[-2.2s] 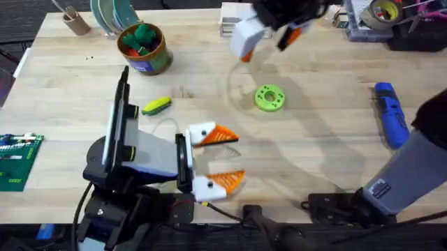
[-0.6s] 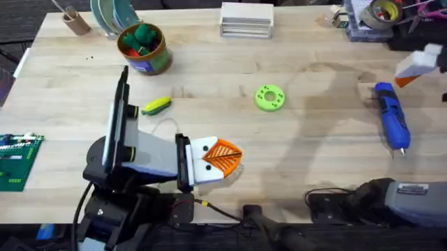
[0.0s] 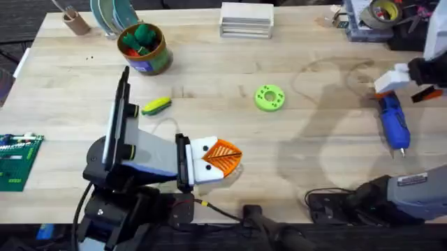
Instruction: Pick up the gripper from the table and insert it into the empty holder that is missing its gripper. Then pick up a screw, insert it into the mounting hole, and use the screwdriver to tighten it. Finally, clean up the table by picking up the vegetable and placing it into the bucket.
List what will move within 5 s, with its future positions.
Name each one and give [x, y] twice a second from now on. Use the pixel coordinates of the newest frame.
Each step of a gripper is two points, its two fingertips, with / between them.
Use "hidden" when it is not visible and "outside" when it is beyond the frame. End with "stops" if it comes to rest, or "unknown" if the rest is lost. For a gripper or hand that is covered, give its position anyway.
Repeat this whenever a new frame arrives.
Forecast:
blue electric screwdriver: [393, 116] [393, 116] [394, 117] [394, 117] [393, 116] [395, 115] [401, 105] [406, 77] [385, 61] [348, 60] [310, 59]
right gripper: [372, 97]/[413, 100] [365, 107]/[402, 105] [371, 107]/[398, 105] [373, 106]/[397, 104] [375, 105]/[395, 103] [378, 103]/[397, 101] [386, 92]/[403, 90] [392, 62]/[410, 60] [373, 47]/[391, 43] [338, 47]/[355, 40] [299, 48]/[316, 39]

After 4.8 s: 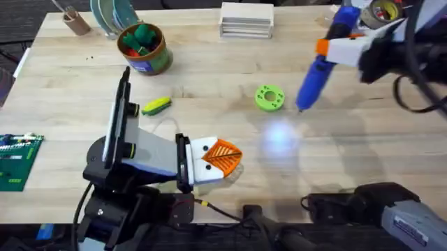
blue electric screwdriver: [326, 59] [286, 58] [245, 56] [211, 58] [203, 73] [203, 81] [203, 82] [203, 82] [202, 83] [200, 86] [199, 89]
right gripper: [317, 47]/[333, 39] [272, 50]/[290, 39] [227, 54]/[246, 39] [189, 61]/[209, 41] [181, 78]/[201, 54] [183, 83]/[201, 60] [182, 84]/[201, 61] [182, 84]/[201, 61] [181, 84]/[200, 62] [180, 87]/[198, 65] [189, 88]/[206, 66]

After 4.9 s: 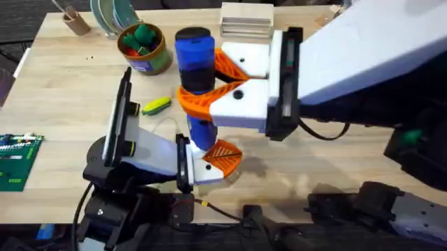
blue electric screwdriver: [199, 89] hidden hidden hidden hidden hidden hidden [296, 68] stops
left gripper: [242, 153]/[242, 155] [242, 153]/[242, 155] [242, 153]/[242, 155] [242, 153]/[242, 155] [242, 153]/[242, 155] [233, 140]/[239, 147] [216, 120]/[234, 135] [200, 99]/[229, 122] [180, 92]/[213, 117] [158, 93]/[189, 116] [146, 95]/[175, 115]
right gripper: [178, 92]/[196, 69] [231, 72]/[244, 55] [274, 58]/[283, 43] [273, 68]/[284, 43] [273, 78]/[286, 42] [274, 79]/[288, 43] [275, 75]/[292, 46] [276, 70]/[295, 48] stops

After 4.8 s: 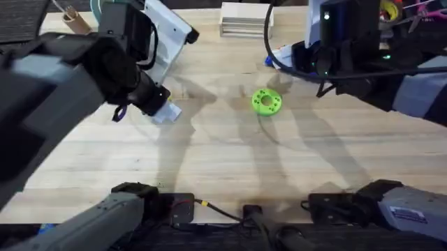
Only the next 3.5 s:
yellow and green toy corn: [156, 106] [156, 106] [156, 106] [155, 101] [149, 74] [143, 47] [143, 31] [145, 32]
left gripper: [145, 94]/[175, 115] [148, 96]/[176, 115] [151, 97]/[178, 115] [152, 93]/[176, 110] [145, 68]/[164, 82] [138, 43]/[152, 54] [141, 33]/[155, 42] [135, 31]/[161, 45]

